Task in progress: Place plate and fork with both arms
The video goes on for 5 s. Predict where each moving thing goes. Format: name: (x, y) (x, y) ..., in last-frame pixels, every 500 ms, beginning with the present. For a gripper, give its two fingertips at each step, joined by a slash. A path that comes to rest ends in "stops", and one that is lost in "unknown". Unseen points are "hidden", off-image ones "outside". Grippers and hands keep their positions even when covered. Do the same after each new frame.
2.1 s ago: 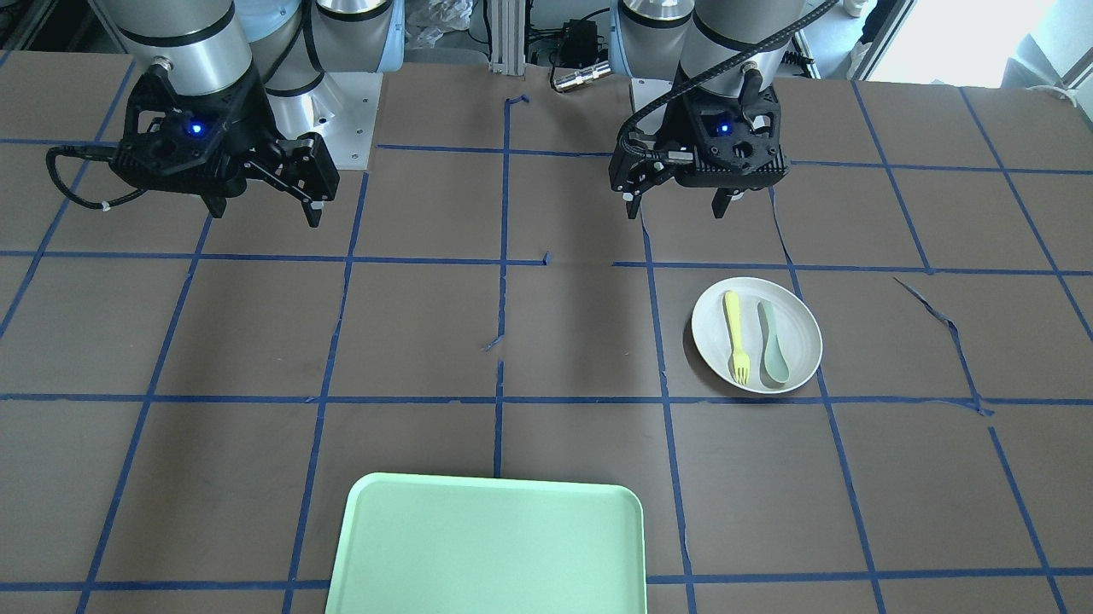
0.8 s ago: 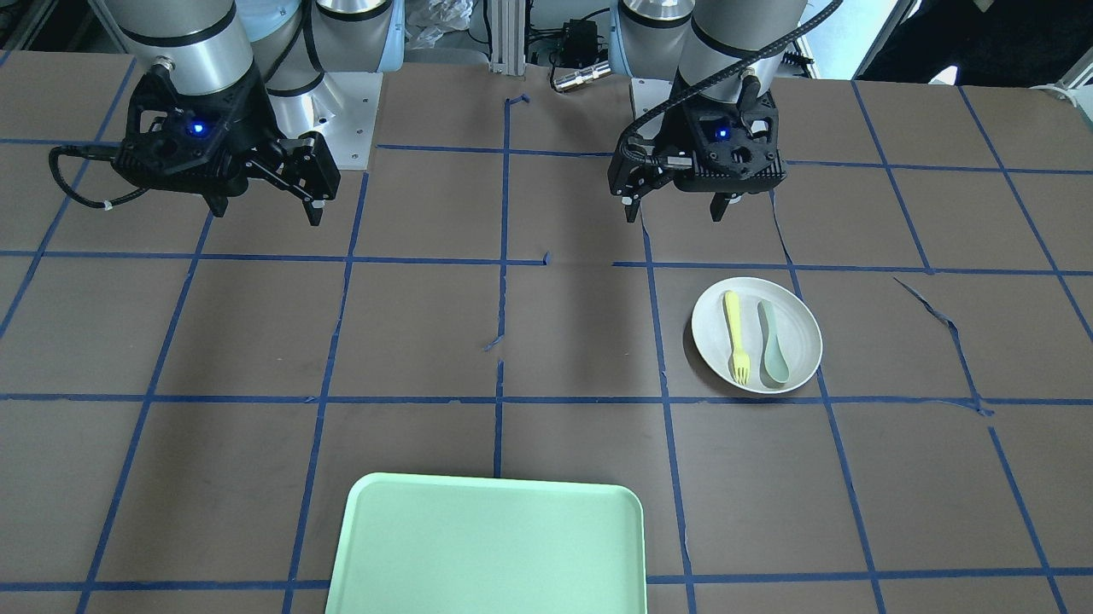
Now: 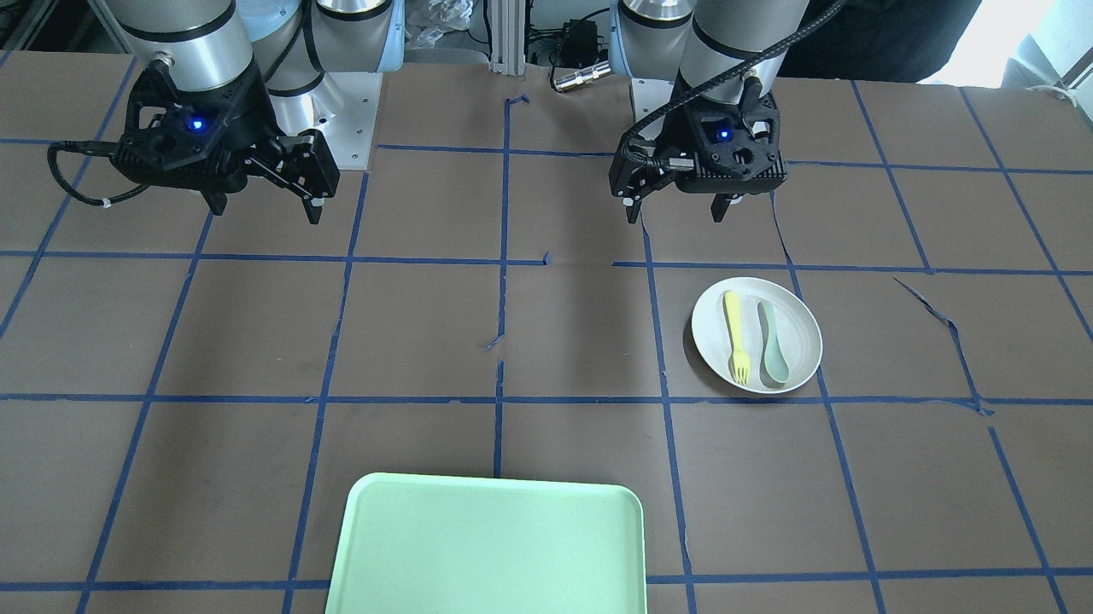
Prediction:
white plate: (757, 336) (757, 336) (757, 336) (757, 336) (757, 336) (757, 336) (751, 341) (745, 348) (737, 355) (690, 402) (643, 449)
yellow fork: (736, 336) (736, 336) (736, 336) (736, 336) (736, 336) (736, 336) (733, 343) (728, 352) (723, 362) (677, 408) (631, 453)
pale green spoon: (774, 343) (774, 343) (774, 343) (774, 343) (774, 343) (774, 343) (769, 348) (763, 354) (756, 361) (710, 408) (665, 456)
robot's left gripper: (710, 216)/(633, 218) (710, 217)/(633, 218) (717, 223)/(640, 225) (804, 289)/(737, 293) (836, 332)/(784, 331) (827, 339)/(788, 338) (816, 340)/(793, 339) (806, 341)/(803, 340) (796, 349)/(794, 349) (784, 373)/(782, 373) (725, 415)/(723, 414)

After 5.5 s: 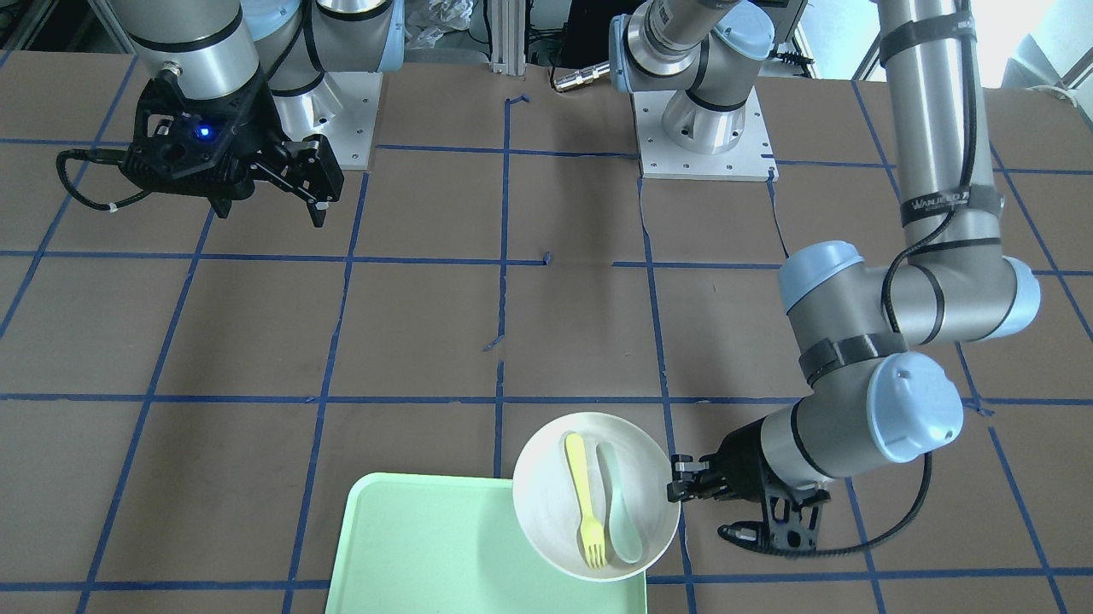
white plate: (596, 496) (553, 529) (509, 562) (488, 578) stops
yellow fork: (584, 500) (543, 533) (501, 566) (480, 581) stops
pale green spoon: (618, 505) (575, 538) (531, 571) (509, 586) stops
robot's left gripper: (671, 493)/(669, 492) (624, 559)/(621, 559) (583, 583)/(580, 583) (566, 581)/(562, 581) (583, 577)/(550, 575) (689, 505)/(620, 505) (758, 345)/(681, 348) (752, 212)/(671, 211) (743, 196)/(664, 194) stops
robot's right gripper: (318, 222)/(231, 216) (318, 223)/(232, 216) (319, 223)/(233, 216) (318, 223)/(233, 216) (319, 223)/(233, 216) (319, 223)/(233, 216) (319, 222)/(234, 215) (319, 222)/(233, 215) (319, 224)/(233, 217) (356, 299)/(270, 298) (437, 482)/(354, 488)

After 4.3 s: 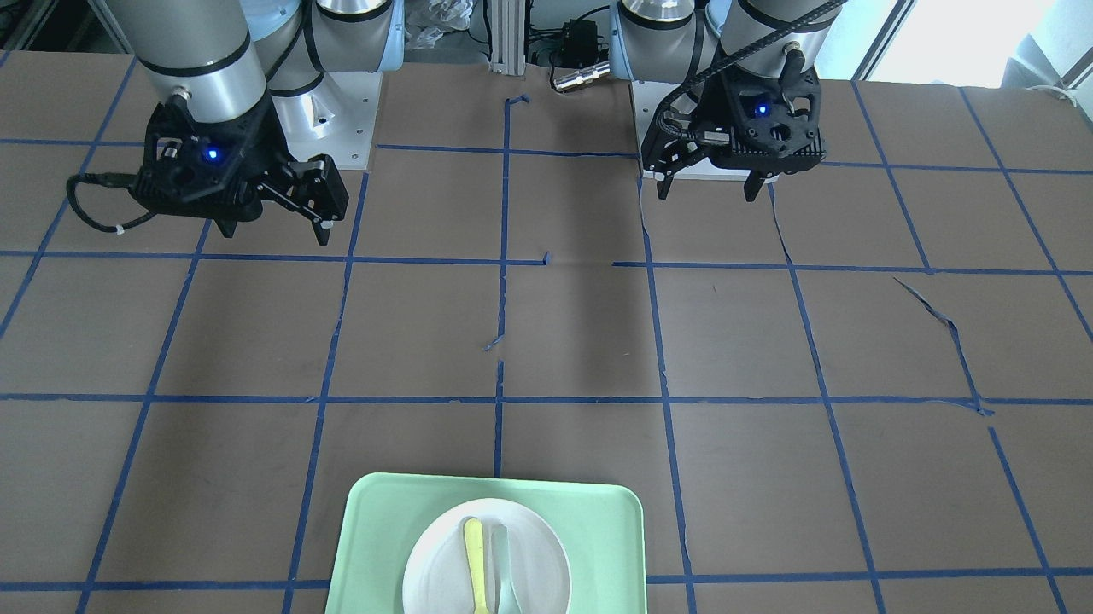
yellow fork: (478, 580) (478, 580) (478, 580) (478, 580) (478, 580) (478, 580) (476, 581) (475, 581) (436, 578) (390, 573) (362, 569)
robot's right gripper: (324, 242)/(239, 236) (403, 400)/(318, 404) (466, 537)/(387, 542) (498, 557)/(431, 563) (493, 556)/(447, 559) (500, 550)/(461, 553) (496, 549)/(473, 551) (491, 550)/(474, 552) (466, 549)/(447, 551) (391, 536)/(373, 535) (383, 537)/(366, 536)

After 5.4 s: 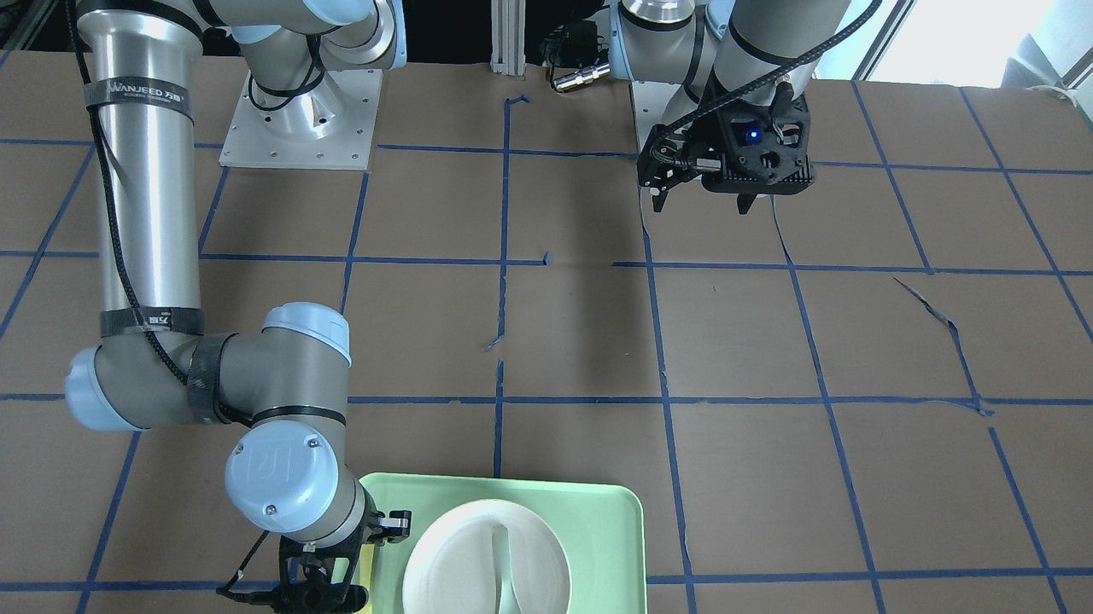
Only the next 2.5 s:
robot's right gripper: (386, 537)/(362, 537) (385, 500)/(310, 502) (315, 324)/(224, 324) (312, 218)/(223, 218) (318, 209)/(232, 208) (319, 208)/(232, 207)

